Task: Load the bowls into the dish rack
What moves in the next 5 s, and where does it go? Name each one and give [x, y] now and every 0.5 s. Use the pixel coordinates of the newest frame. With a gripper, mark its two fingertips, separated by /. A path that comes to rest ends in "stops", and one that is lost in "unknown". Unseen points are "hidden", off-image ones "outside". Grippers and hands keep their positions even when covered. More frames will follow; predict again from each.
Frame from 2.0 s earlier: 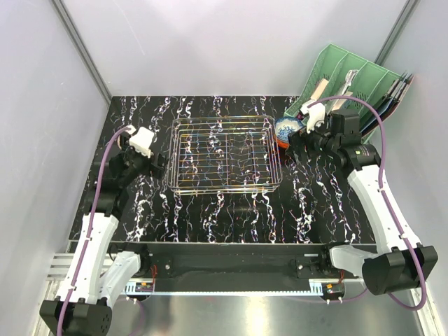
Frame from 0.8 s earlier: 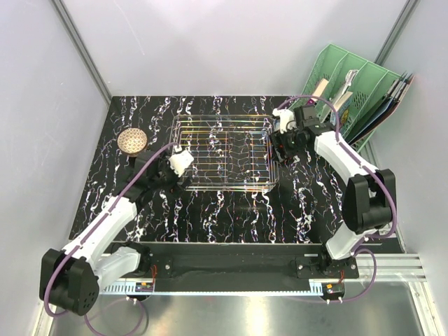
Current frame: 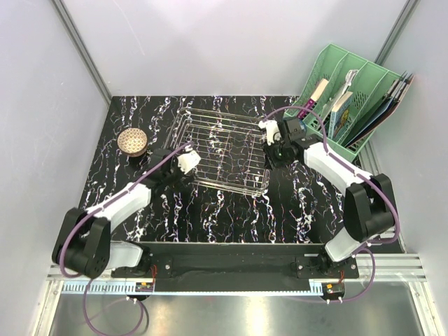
wire dish rack: [219, 150] [219, 144] [220, 139] [226, 140] [245, 159] [252, 166] [252, 166] [254, 165] [255, 165] [254, 164] [241, 158]
robot's left gripper: [166, 163]/[181, 180] [165, 152]/[179, 169] [162, 144]/[175, 162] [159, 135]/[172, 152] [137, 122]/[158, 132] [138, 120]/[160, 129] [168, 131]/[188, 144] [176, 132]/[195, 145] [175, 133]/[193, 147] [172, 126]/[190, 139] [168, 119]/[186, 131]
robot's right gripper: [267, 168]/[270, 166] [256, 180]/[267, 169] [249, 180]/[263, 163] [235, 186]/[242, 164] [238, 219]/[241, 197] [230, 204]/[233, 182] [275, 147]/[292, 128] [305, 177]/[323, 161] [305, 186]/[323, 171] [290, 194]/[304, 179] [273, 197]/[285, 182]

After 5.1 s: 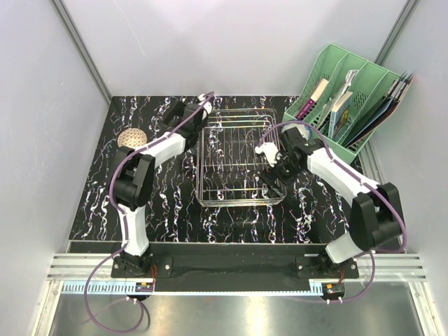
wire dish rack: [239, 158] [226, 149] [219, 146] [220, 146] [220, 146] [219, 145] [218, 143] [217, 138] [215, 135] [212, 139] [215, 144]
robot's left gripper: [168, 118]/[185, 130] [157, 112]/[174, 123] [148, 120]/[167, 132] [156, 145]/[176, 160] [158, 157]/[176, 173] [157, 154]/[175, 170] [145, 141]/[164, 155] [145, 120]/[162, 134] [144, 107]/[160, 122] [143, 104]/[159, 118] [154, 101]/[169, 117]
robot's right gripper: [272, 197]/[284, 181] [255, 184]/[266, 169] [250, 171]/[262, 155] [254, 142]/[268, 124] [255, 106]/[272, 92] [260, 110]/[277, 97] [263, 114]/[279, 101] [271, 126]/[287, 111] [270, 130]/[286, 115] [259, 148]/[274, 131] [261, 161]/[275, 143]

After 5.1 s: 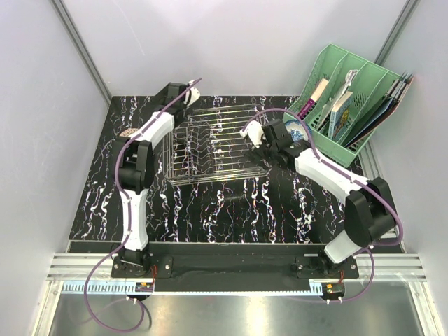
robot's left gripper: [156, 101]/[171, 117] [162, 102]/[177, 117] [113, 98]/[138, 107] [103, 137]/[125, 140] [110, 138]/[128, 140] [116, 140]/[125, 141] [119, 141]/[120, 141] [118, 136]/[119, 137] [120, 134]/[120, 134] [122, 139]/[122, 139] [121, 138]/[121, 138]
robot's right gripper: [261, 163]/[275, 145] [264, 171]/[278, 153] [262, 153]/[279, 133] [262, 153]/[278, 134] [262, 156]/[279, 137] [261, 159]/[277, 139] [260, 159]/[277, 140] [259, 158]/[276, 140] [256, 157]/[272, 139] stops

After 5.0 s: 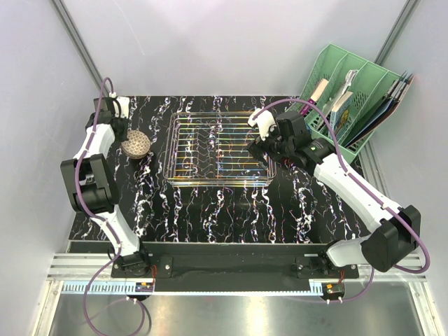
robot's left gripper: [121, 138]/[121, 138] [117, 138]/[122, 139] [118, 145]/[126, 146] [117, 145]/[127, 147] [116, 147]/[127, 149] [118, 149]/[126, 150] [120, 146]/[123, 146] [119, 144]/[121, 144] [119, 142]/[120, 142] [123, 136]/[124, 136] [125, 132]/[125, 133]

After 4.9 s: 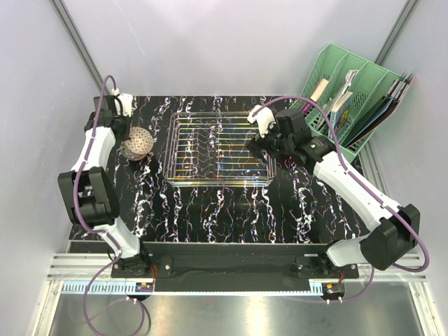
brown lattice-patterned bowl: [138, 141] [143, 128] [170, 129] [195, 125] [207, 123] [208, 122] [209, 122] [210, 121] [209, 121] [209, 127] [220, 121]
robot's left gripper: [124, 135]/[125, 135] [129, 123]/[130, 123] [157, 122]/[157, 122] [184, 116]/[184, 116] [198, 115]/[198, 115] [199, 114]/[200, 114] [200, 114]/[201, 114] [201, 113]/[201, 113] [201, 112]/[202, 112] [196, 108]/[206, 113] [141, 114]/[158, 116]
robot's right gripper: [253, 155]/[270, 136] [244, 156]/[260, 139] [224, 135]/[236, 128] [221, 117]/[224, 122] [221, 118]/[222, 123] [221, 117]/[222, 122] [217, 122]/[217, 128] [217, 120]/[216, 127] [216, 122]/[216, 128] [216, 125]/[216, 130] [220, 125]/[229, 124]

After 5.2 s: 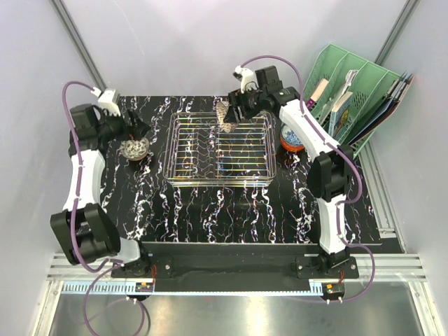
brown lattice-patterned bowl: [225, 116] hidden hidden hidden hidden hidden hidden [204, 130] stops
robot's left gripper: [132, 125]/[150, 127] [109, 146]/[131, 142] [107, 160]/[127, 153] [107, 165]/[128, 158] [108, 167]/[129, 160] [109, 169]/[129, 162] [111, 171]/[130, 164] [114, 163]/[132, 157] [115, 148]/[134, 143] [114, 150]/[133, 146] [118, 153]/[134, 149]
robot's right gripper: [225, 121]/[236, 115] [223, 132]/[230, 116] [215, 134]/[219, 117] [209, 137]/[210, 120] [208, 139]/[207, 122] [207, 141]/[204, 119] [208, 140]/[207, 118] [210, 135]/[214, 110] [221, 140]/[227, 116] [236, 133]/[246, 108] [236, 135]/[247, 111]

